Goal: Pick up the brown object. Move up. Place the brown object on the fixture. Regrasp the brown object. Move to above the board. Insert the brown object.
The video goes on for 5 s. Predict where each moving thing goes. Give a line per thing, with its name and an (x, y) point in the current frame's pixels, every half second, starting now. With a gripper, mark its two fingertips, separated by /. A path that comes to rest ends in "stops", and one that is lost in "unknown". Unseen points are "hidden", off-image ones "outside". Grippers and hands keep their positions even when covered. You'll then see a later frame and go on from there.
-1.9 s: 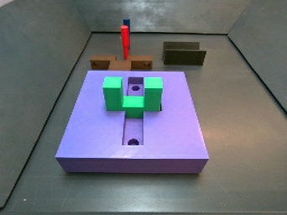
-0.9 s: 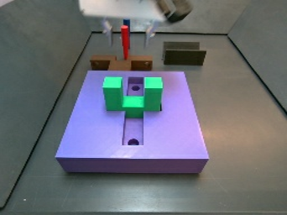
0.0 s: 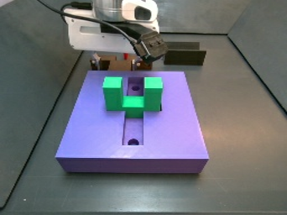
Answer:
brown T-shaped block: (121, 64) (121, 64) (120, 64) (121, 64) (121, 63) (120, 57) (126, 48) (137, 37) (162, 13) (184, 9) (190, 18)
gripper: (132, 75)/(101, 73) (131, 80)/(101, 77) (123, 80)/(109, 79) (126, 78)/(113, 77) (125, 76)/(112, 75) (126, 72)/(112, 72) (124, 60)/(110, 59) (144, 46)/(128, 44) (169, 13)/(150, 11) outside (196, 7)/(179, 9)

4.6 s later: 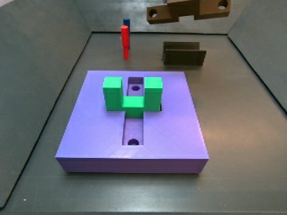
brown T-shaped block: (188, 9) (190, 20) (191, 31) (192, 40) (193, 44) stops
gripper: outside (196, 11)/(179, 13) (200, 24)/(185, 25) (201, 38)/(187, 38) (212, 38)/(183, 39) (220, 12)/(187, 13) outside outside outside outside outside

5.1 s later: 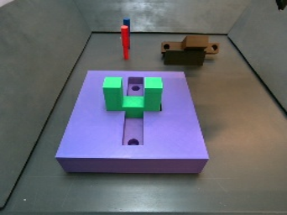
brown T-shaped block: (191, 45) (191, 45) (192, 45) (192, 45) (192, 45) (192, 45) (191, 45) (191, 44) (192, 44) (192, 44) (199, 13)
gripper: outside (226, 0)/(195, 8) (223, 15)/(191, 15) (218, 29)/(188, 29) (214, 39)/(185, 38) (211, 41)/(182, 39) (210, 43)/(181, 40) (202, 40)/(189, 39) (203, 40)/(190, 39) (203, 41)/(190, 40) (211, 10)/(197, 10)

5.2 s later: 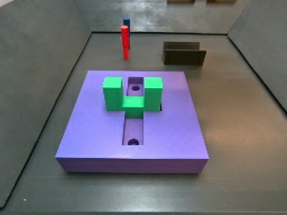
brown T-shaped block: (201, 0) hidden hidden hidden (143, 2) (151, 5) (154, 9) (154, 20) (151, 37) (146, 46) (144, 56)
gripper: outside outside outside outside outside outside outside outside (159, 1)/outside (150, 6)/outside (146, 19)/(142, 10)

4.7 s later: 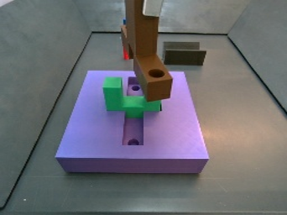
brown T-shaped block: (144, 48) (144, 61) (139, 67) (135, 77) (130, 82) (129, 90) (128, 97) (128, 98) (131, 100) (133, 99) (134, 96)
gripper: (147, 9)/(141, 1) (146, 26)/(144, 17) (143, 33)/(143, 24) (138, 45)/(139, 35) (133, 52)/(135, 42) (132, 63)/(134, 52) (132, 72)/(134, 60) (131, 73)/(133, 61) (136, 75)/(138, 63) (140, 75)/(141, 63) (143, 73)/(143, 61)

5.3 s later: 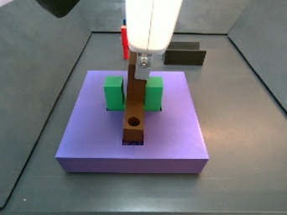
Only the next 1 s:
brown T-shaped block: (135, 95) (135, 98) (134, 105)
gripper: (142, 71)/(143, 59) (141, 74)/(142, 62) (139, 84)/(140, 72)

